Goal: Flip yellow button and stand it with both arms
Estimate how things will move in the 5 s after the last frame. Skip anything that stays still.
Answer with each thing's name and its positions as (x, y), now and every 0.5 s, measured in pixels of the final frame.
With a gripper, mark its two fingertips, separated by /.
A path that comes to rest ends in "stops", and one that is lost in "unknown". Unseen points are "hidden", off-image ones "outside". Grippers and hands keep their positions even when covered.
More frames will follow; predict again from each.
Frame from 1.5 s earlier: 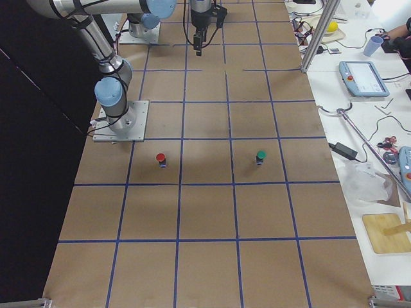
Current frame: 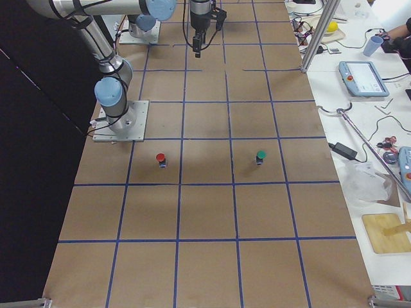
robot's left gripper: (215, 3)/(215, 4) (214, 12)/(214, 11) (209, 14)/(211, 9) (206, 8)/(208, 2) (206, 8)/(208, 2) (206, 8)/(208, 2) (207, 7)/(209, 1) stops
robot's right gripper: (203, 44)/(198, 57) (206, 40)/(199, 53) (218, 23)/(205, 37) (225, 8)/(208, 20) (217, 6)/(199, 15) (213, 7)/(195, 17) (211, 8)/(193, 16) (212, 4)/(194, 13) (210, 6)/(195, 13) (207, 7)/(198, 11) (206, 7)/(199, 11)

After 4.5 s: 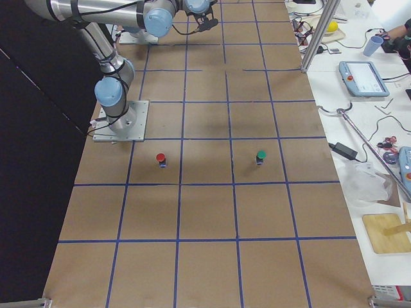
yellow push button: hidden hidden hidden hidden hidden (207, 106) (211, 120) (217, 139) (218, 149) (217, 151) (216, 152)
robot's left gripper: (206, 7)/(208, 0) (205, 9)/outside (202, 12)/outside (207, 16)/(209, 7) (215, 8)/(216, 7) outside/(221, 2) outside outside/(222, 0) outside outside outside
robot's right gripper: (207, 7)/(198, 11) (206, 7)/(199, 11) (210, 11)/(202, 15) (211, 36)/(205, 42) (205, 66)/(205, 73) (209, 97)/(212, 103) (217, 120)/(220, 126) (222, 138)/(225, 144) (219, 145)/(223, 151) (218, 147)/(221, 153) (217, 147)/(220, 153)

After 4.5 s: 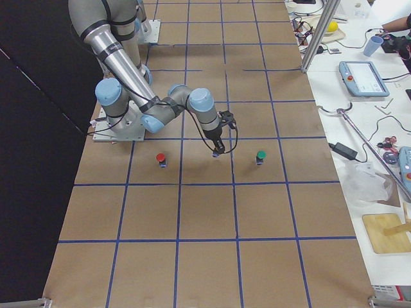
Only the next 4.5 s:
robot's right gripper: (218, 147)/(221, 153) (217, 147)/(220, 153) (216, 151)/(219, 157) (215, 152)/(219, 158) (212, 150)/(217, 159) (209, 145)/(215, 159) (206, 125)/(208, 142) (210, 79)/(207, 94) (201, 47)/(198, 60) (192, 39)/(189, 51)

